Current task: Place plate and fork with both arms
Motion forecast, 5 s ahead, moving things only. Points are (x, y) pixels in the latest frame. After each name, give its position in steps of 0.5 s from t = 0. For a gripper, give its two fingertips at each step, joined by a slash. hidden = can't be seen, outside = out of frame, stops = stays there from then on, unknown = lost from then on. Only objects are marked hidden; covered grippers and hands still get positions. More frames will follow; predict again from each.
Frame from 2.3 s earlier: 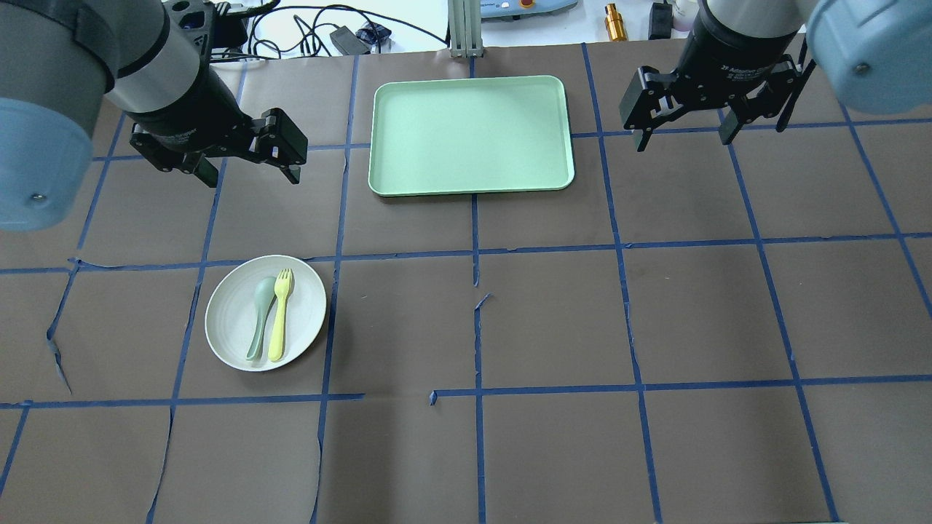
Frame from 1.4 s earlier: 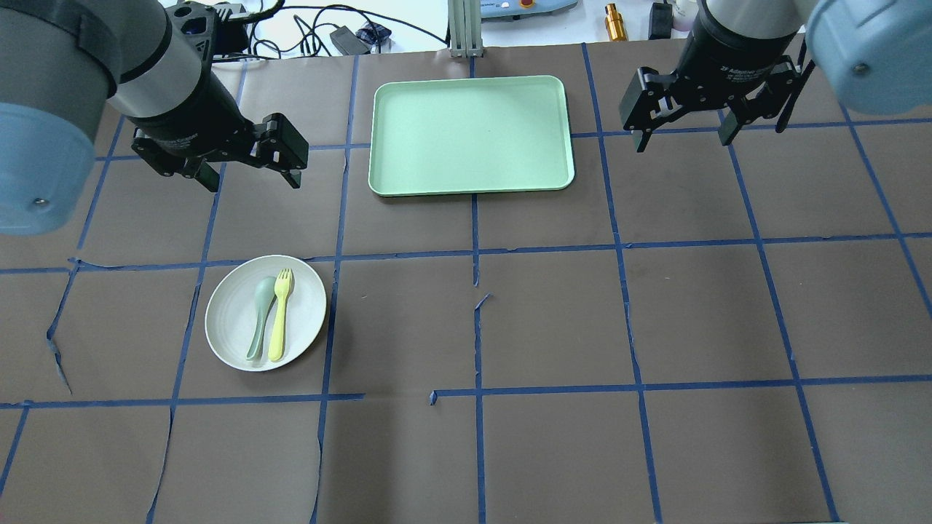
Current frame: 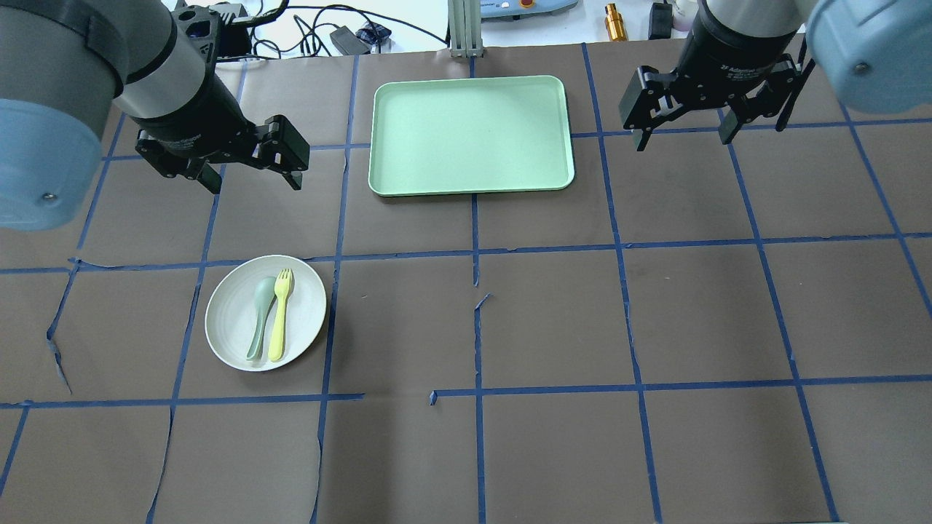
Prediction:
white round plate: (265, 313) (265, 313) (265, 313) (265, 313) (265, 313) (264, 312) (283, 270) (306, 226) (365, 163) (422, 129) (459, 121)
yellow plastic fork: (280, 314) (280, 314) (280, 314) (280, 314) (279, 314) (277, 313) (296, 272) (319, 228) (374, 167) (430, 134) (465, 127)
pale green spoon: (261, 316) (261, 316) (261, 316) (261, 316) (260, 316) (258, 315) (277, 275) (300, 232) (356, 172) (413, 139) (449, 131)
robot's left gripper: (223, 187)/(297, 183) (198, 211)/(270, 208) (155, 270)/(217, 260) (162, 312)/(213, 303) (191, 323)/(227, 317) (210, 322)/(219, 320) (220, 298)/(223, 297) (252, 241)/(254, 240) (313, 169)/(315, 168) (373, 129)/(375, 128) (409, 129)/(411, 128)

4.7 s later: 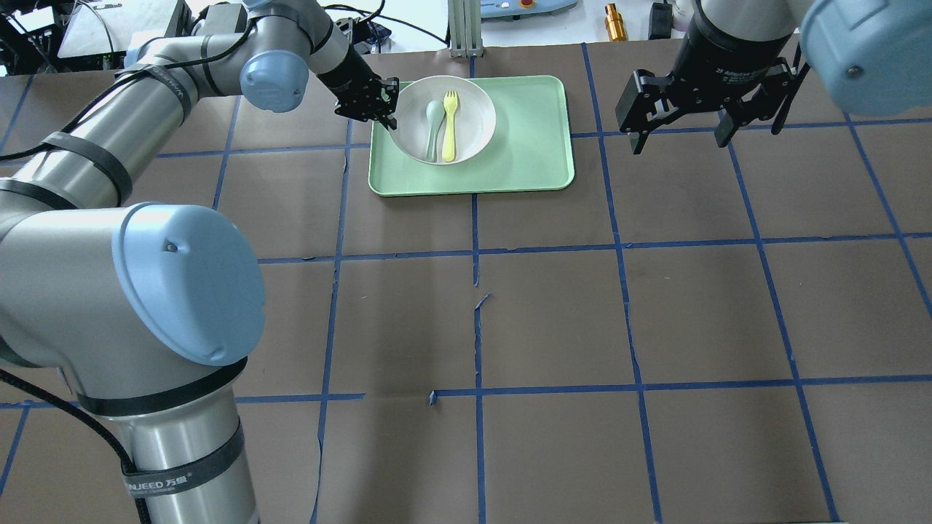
white round plate: (443, 119) (463, 123) stops
yellow plastic fork: (450, 125) (469, 128) (476, 130) stops
pale green spoon: (434, 130) (454, 132) (462, 134) stops
robot's left gripper: (390, 126)/(392, 125) (415, 131)/(417, 131) (416, 139)/(424, 136) (348, 150)/(390, 134) (285, 170)/(340, 158) (260, 164)/(329, 154) (262, 162)/(334, 151) (251, 164)/(324, 155) stops
robot's right gripper: (639, 147)/(717, 141) (639, 147)/(717, 141) (639, 147)/(717, 140) (639, 146)/(717, 140) (639, 147)/(717, 141) (639, 147)/(717, 141) (639, 147)/(717, 140) (630, 133)/(704, 126) (545, 117)/(605, 108) (468, 121)/(514, 118) (465, 138)/(499, 136)

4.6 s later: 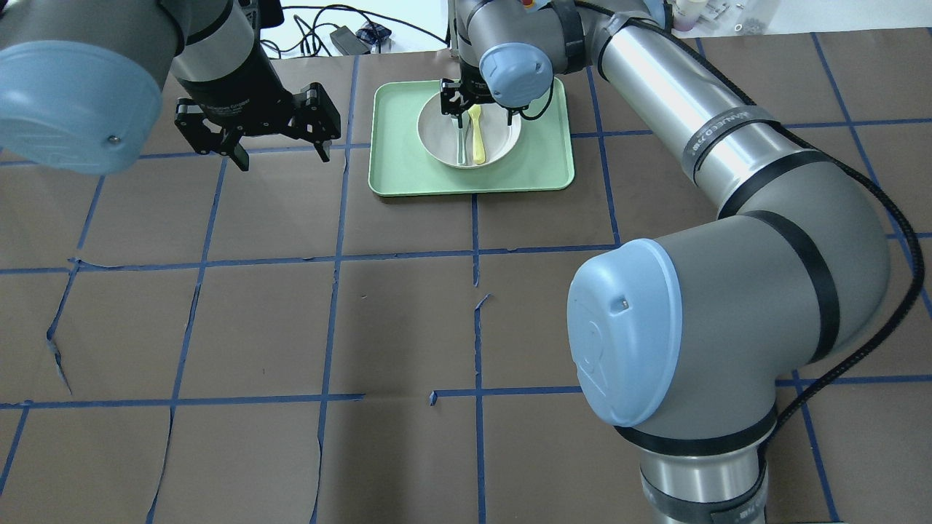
yellow plastic fork: (476, 130) (477, 130) (478, 130) (480, 127) (490, 114) (531, 111) (550, 129) (548, 132) stops
robot's right gripper: (466, 122)/(511, 120) (466, 139)/(498, 137) (472, 150)/(495, 147) (479, 153)/(490, 151) (485, 134)/(498, 132) (537, 130)/(549, 129) (548, 151)/(560, 150) (541, 145)/(573, 140) (563, 127)/(621, 114) (599, 165)/(670, 150) (605, 177)/(679, 163)

